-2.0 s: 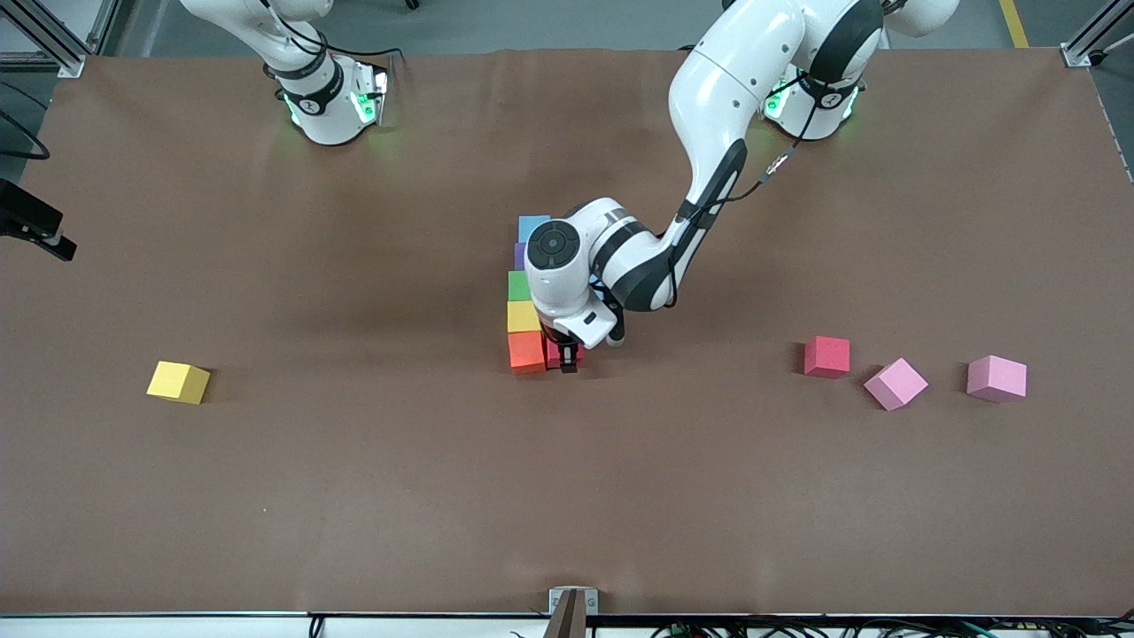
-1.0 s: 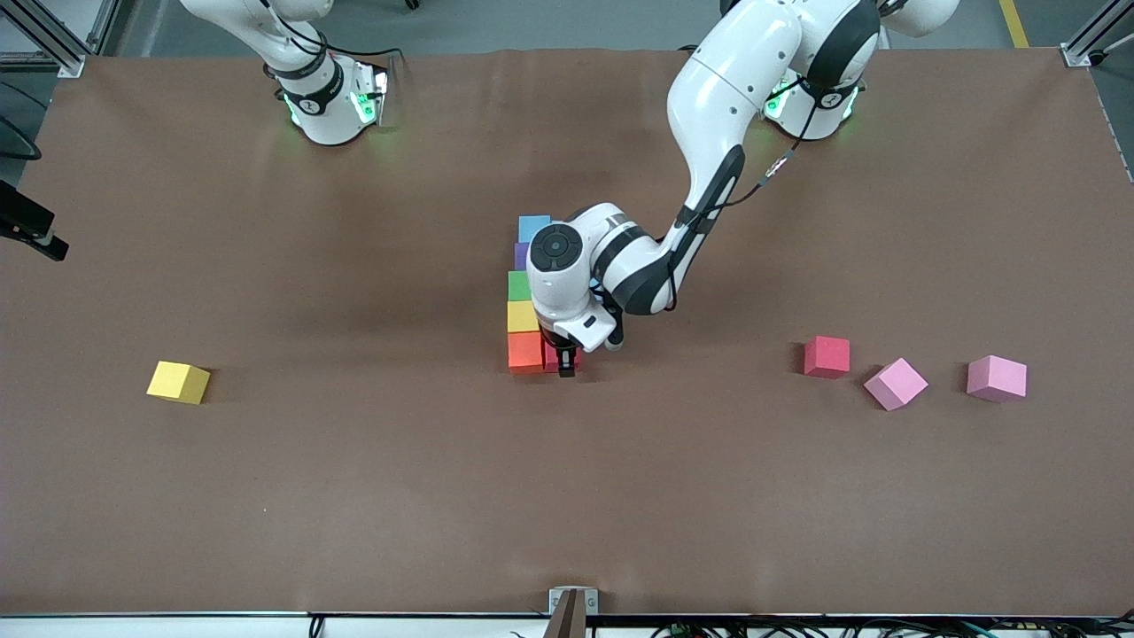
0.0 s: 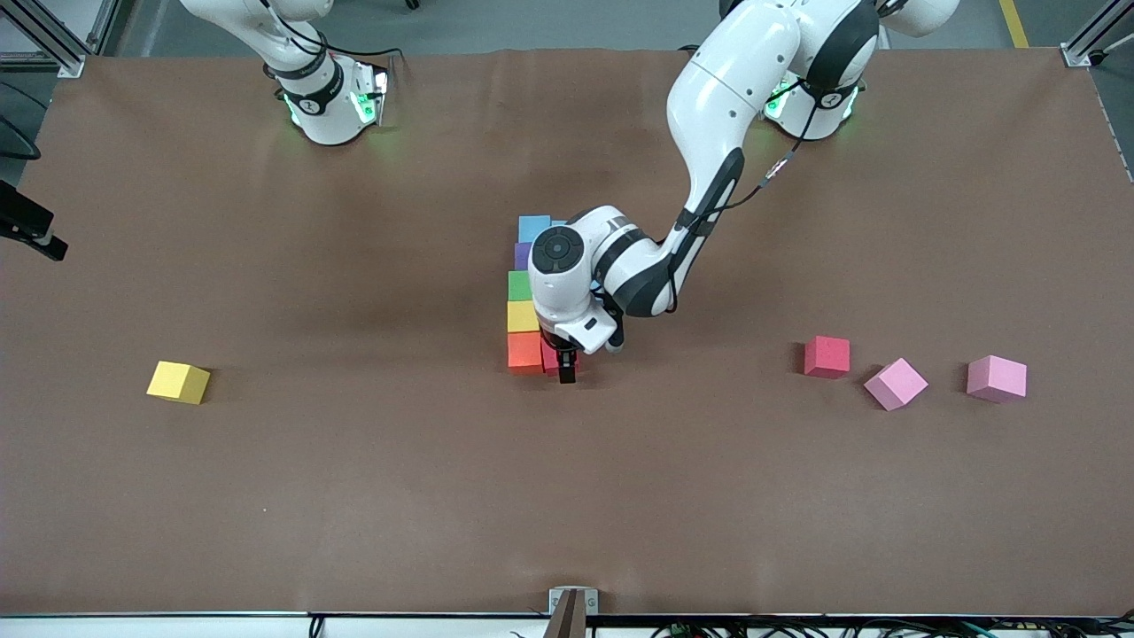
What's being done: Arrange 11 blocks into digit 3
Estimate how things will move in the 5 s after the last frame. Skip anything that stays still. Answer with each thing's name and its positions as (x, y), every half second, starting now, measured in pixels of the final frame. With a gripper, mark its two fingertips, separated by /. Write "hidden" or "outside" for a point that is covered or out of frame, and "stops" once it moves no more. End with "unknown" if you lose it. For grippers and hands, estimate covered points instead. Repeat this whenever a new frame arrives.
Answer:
robot's left gripper: (568, 376)/(565, 335) (563, 375)/(562, 332) (573, 362)/(576, 314) (667, 388)/(682, 337) (779, 371)/(818, 333) (829, 323)/(879, 303) (849, 318)/(898, 310) (834, 333)/(883, 335) (818, 348)/(863, 354) (815, 353)/(857, 361) (815, 362)/(845, 367)

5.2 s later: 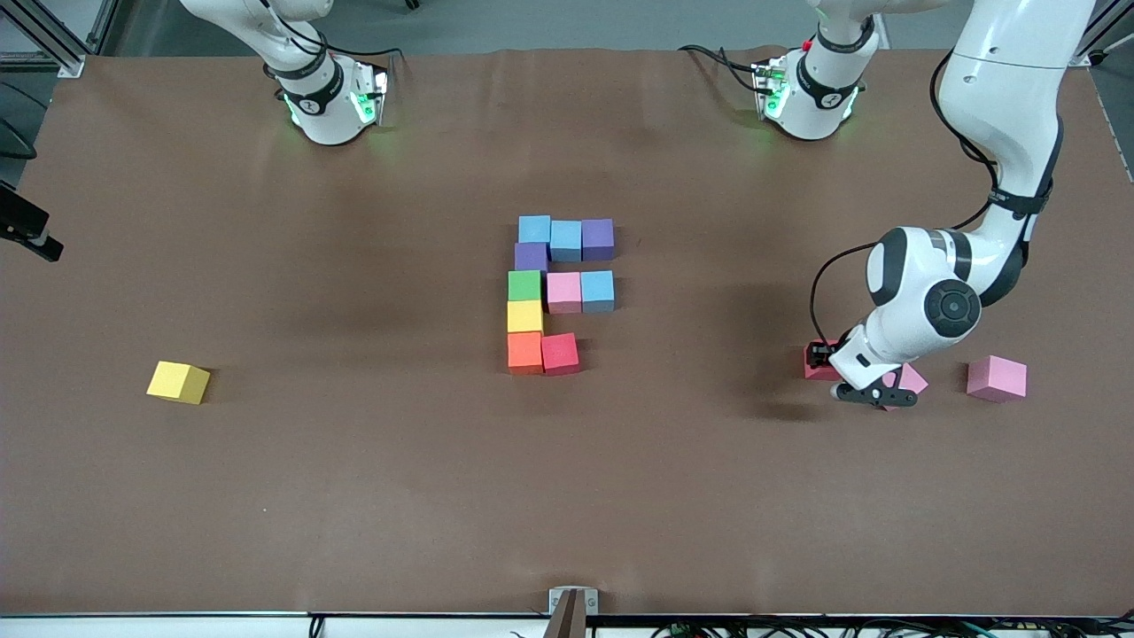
red cube: (826, 360) (798, 376) (711, 386) (689, 398) (668, 393) (658, 383) (624, 361) (603, 351) (592, 353) stops
robot's left gripper: (814, 366)/(842, 368) (792, 388)/(818, 381) (711, 403)/(730, 384) (693, 416)/(705, 393) (675, 413)/(683, 387) (666, 401)/(671, 374) (629, 374)/(628, 348) (610, 360)/(607, 335) (598, 360)/(597, 335) stops

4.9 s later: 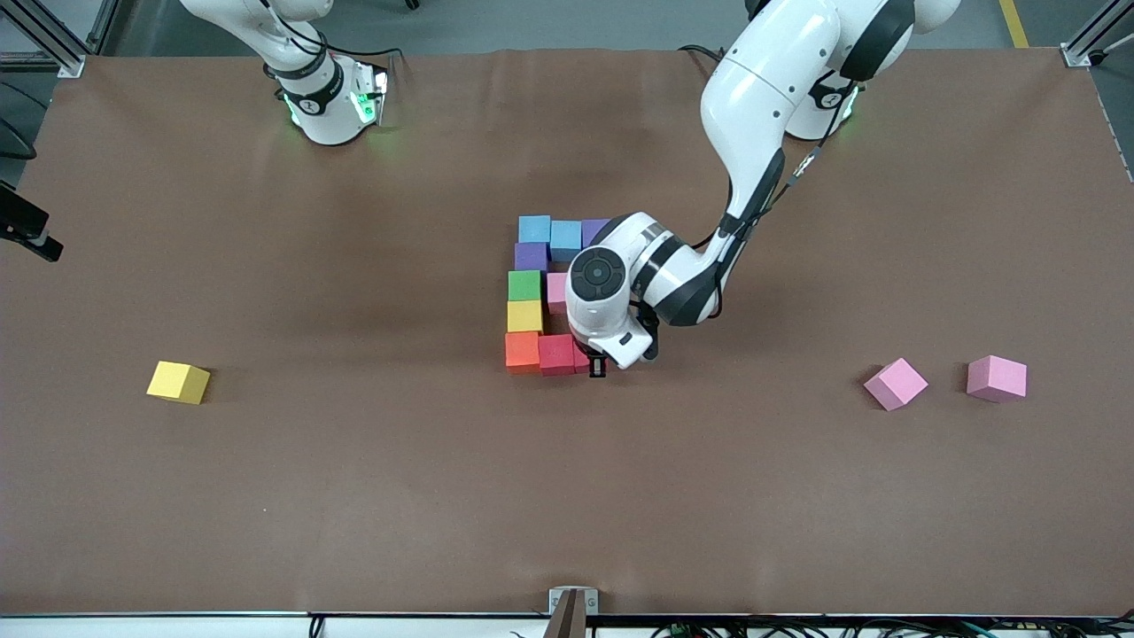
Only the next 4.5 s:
robot's left gripper: (596, 366)/(596, 341) (596, 372)/(597, 338) (601, 374)/(610, 327) (681, 343)/(710, 293) (783, 289)/(840, 253) (904, 267)/(978, 250) (966, 245)/(1046, 239) (976, 224)/(1051, 216) (963, 210)/(1036, 202) (960, 209)/(1034, 202)

